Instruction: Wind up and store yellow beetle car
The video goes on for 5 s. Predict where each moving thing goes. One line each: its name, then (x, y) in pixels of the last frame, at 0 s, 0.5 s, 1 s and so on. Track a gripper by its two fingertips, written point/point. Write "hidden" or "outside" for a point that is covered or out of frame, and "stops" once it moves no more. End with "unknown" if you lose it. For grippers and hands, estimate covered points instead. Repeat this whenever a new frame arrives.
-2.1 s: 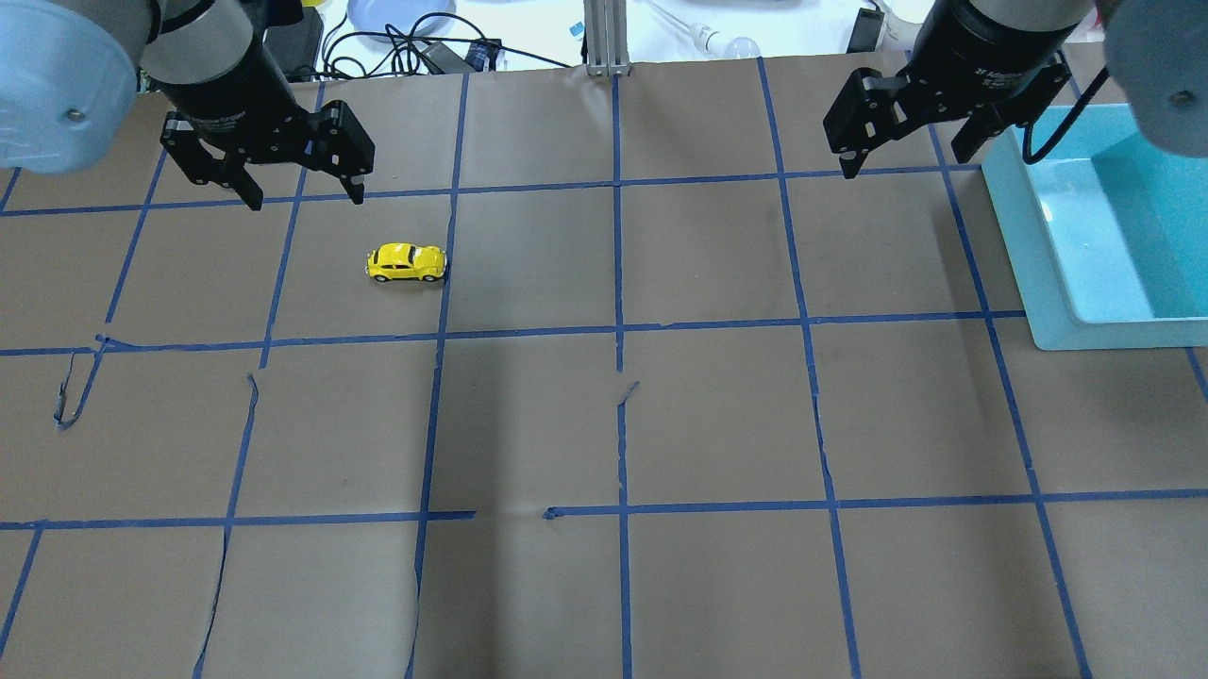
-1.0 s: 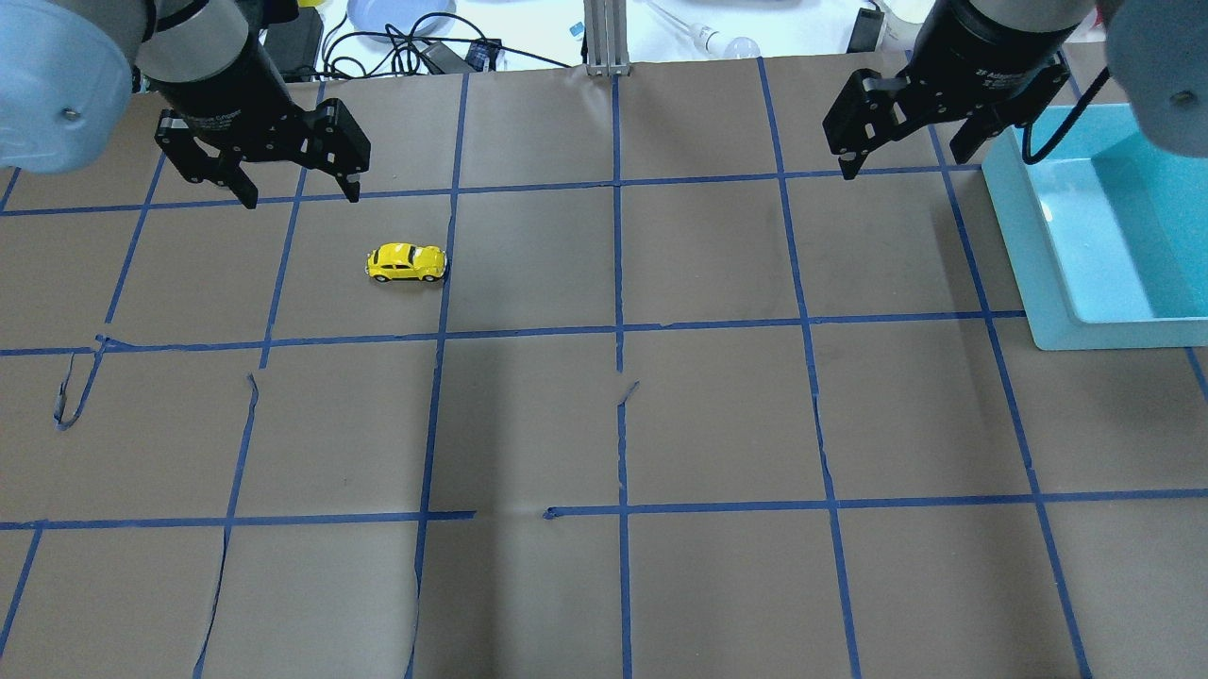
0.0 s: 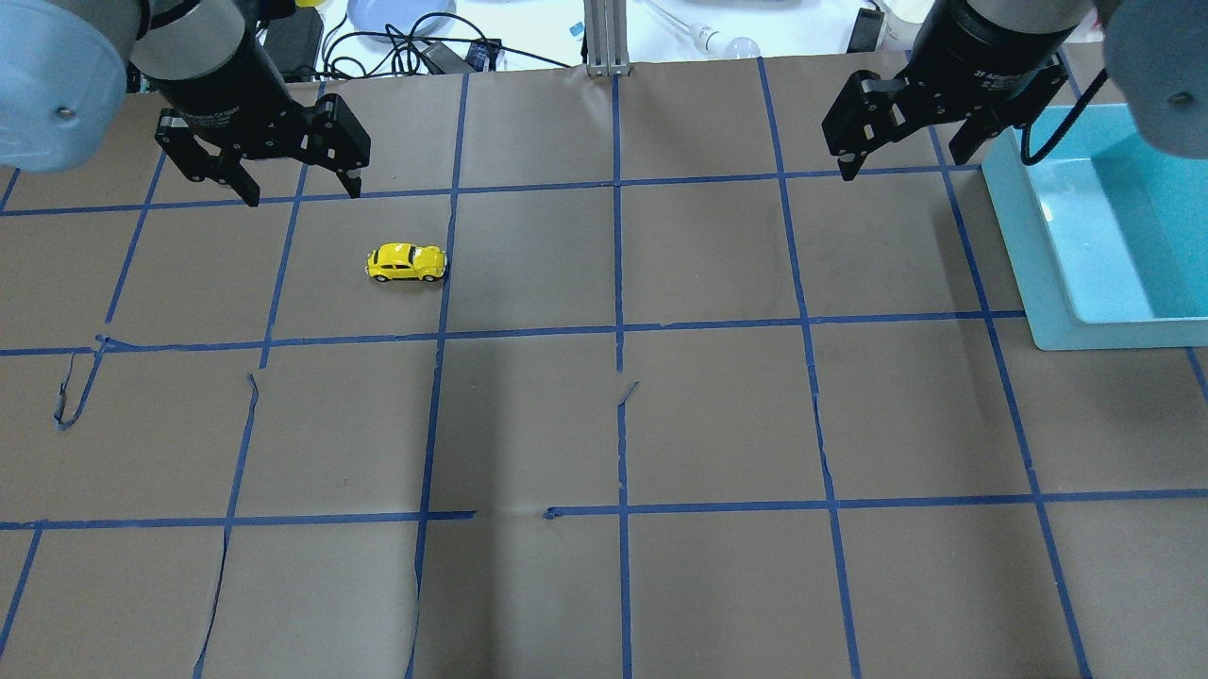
robot's left gripper: (261, 200)/(353, 190) (266, 198)/(357, 187) (264, 199)/(355, 189) (266, 204)/(357, 194) (272, 210)/(357, 183) (290, 227)/(350, 170) (331, 241)/(353, 176) (368, 258)/(373, 201) (386, 271)/(388, 220) (394, 287)/(397, 238) (396, 290)/(405, 241)
robot's right gripper: (849, 171)/(952, 157) (849, 172)/(952, 158) (849, 171)/(953, 157) (851, 170)/(954, 156) (853, 170)/(956, 155) (852, 170)/(956, 156) (853, 171)/(957, 156) (853, 171)/(957, 156) (855, 173)/(960, 159) (861, 188)/(970, 175) (861, 189)/(970, 177)

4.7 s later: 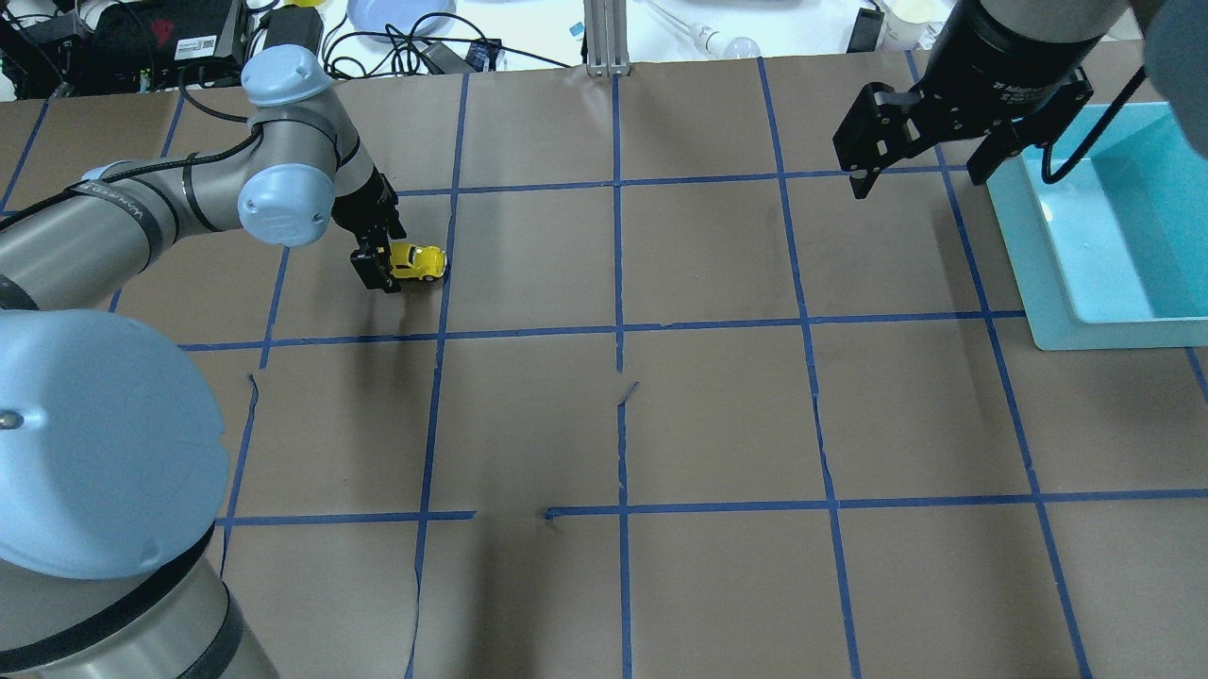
yellow toy beetle car: (406, 262) (406, 264) (404, 253) (435, 255) (452, 257) (434, 260) (413, 262) (385, 262) (357, 262) (329, 264) (294, 268)
robot's left gripper: (396, 289)/(401, 240) (397, 288)/(408, 247) (399, 265)/(406, 241) (443, 256)/(447, 231) (452, 268)/(457, 243) (435, 271)/(442, 248) (408, 269)/(415, 245) (371, 267)/(378, 243) (351, 272)/(357, 248) (318, 275)/(323, 252) (284, 279)/(291, 256)

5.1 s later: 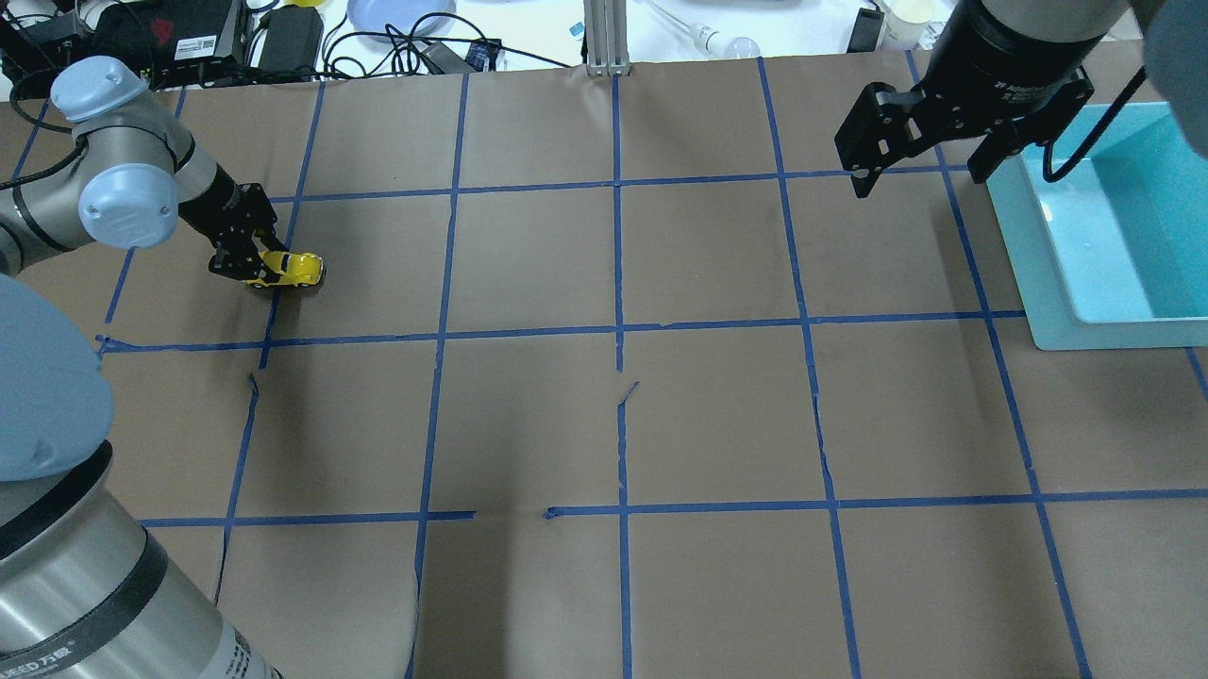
yellow toy beetle car: (283, 270) (291, 274) (374, 274) (533, 275) (737, 274) (941, 274) (970, 274) stops
robot's left gripper: (275, 282)/(282, 258) (250, 283)/(263, 247) (236, 259)/(262, 204) (219, 205)/(276, 157) (181, 154)/(266, 126) (170, 174)/(262, 159) (175, 188)/(268, 178) (175, 192)/(273, 187) (215, 196)/(313, 196) (230, 206)/(328, 207) (235, 219)/(333, 219)
robot's right gripper: (863, 188)/(971, 175) (863, 188)/(971, 175) (862, 187)/(970, 174) (863, 187)/(971, 174) (863, 188)/(971, 175) (863, 188)/(971, 175) (868, 192)/(970, 167) (924, 226)/(985, 180) (953, 231)/(971, 176) (960, 231)/(941, 174) (979, 265)/(956, 209)

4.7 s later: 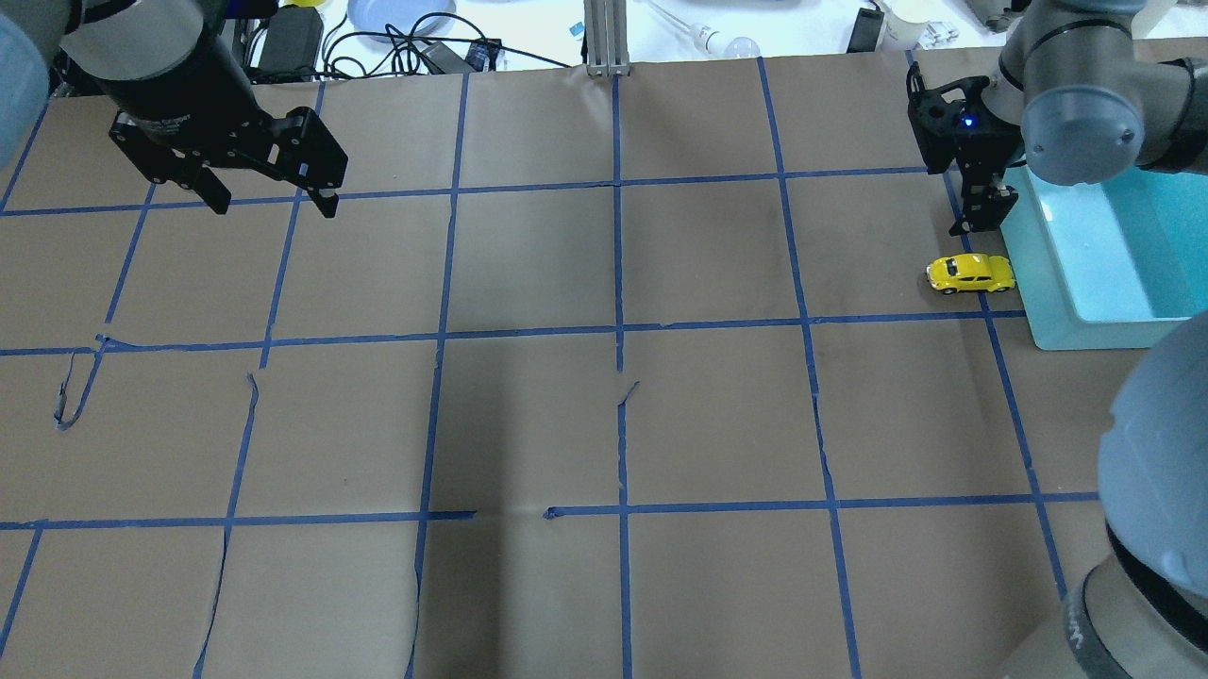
yellow toy beetle car: (970, 274) (970, 274) (970, 274) (972, 276) (979, 272) (1000, 216) (1090, 180) (1125, 189) (1132, 214) (1129, 231) (1112, 238)
robot's right gripper: (970, 246)/(948, 190) (988, 272)/(968, 217) (990, 290)/(979, 240) (981, 300)/(973, 261) (987, 281)/(984, 253) (995, 234)/(1002, 205) (1093, 179)/(1112, 154) (1143, 195)/(1175, 184) (1126, 214)/(1160, 215) (1115, 222)/(1150, 224) (1099, 232)/(1133, 232)

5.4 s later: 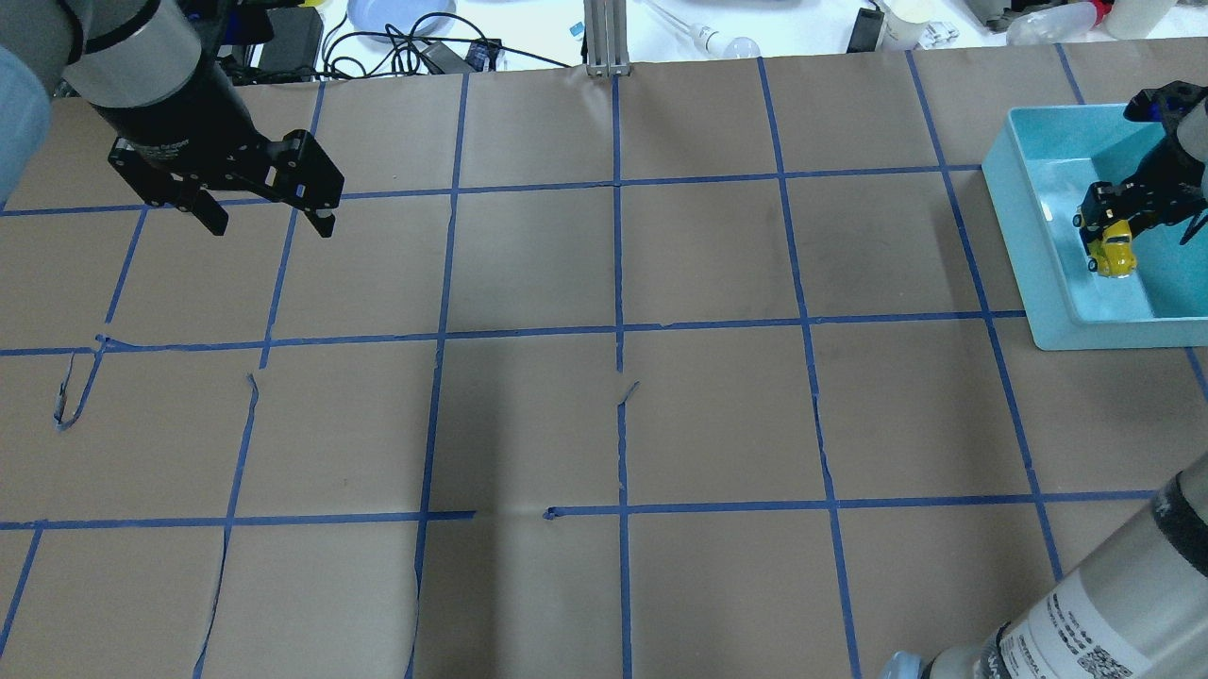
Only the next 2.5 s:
yellow toy beetle car: (1108, 241) (1086, 250) stops
robot's right gripper: (1097, 234)/(1132, 234) (1106, 216)/(1170, 216) (1074, 173)/(1158, 167) (897, 179)/(994, 178) (790, 179)/(890, 178) (796, 175)/(895, 173)

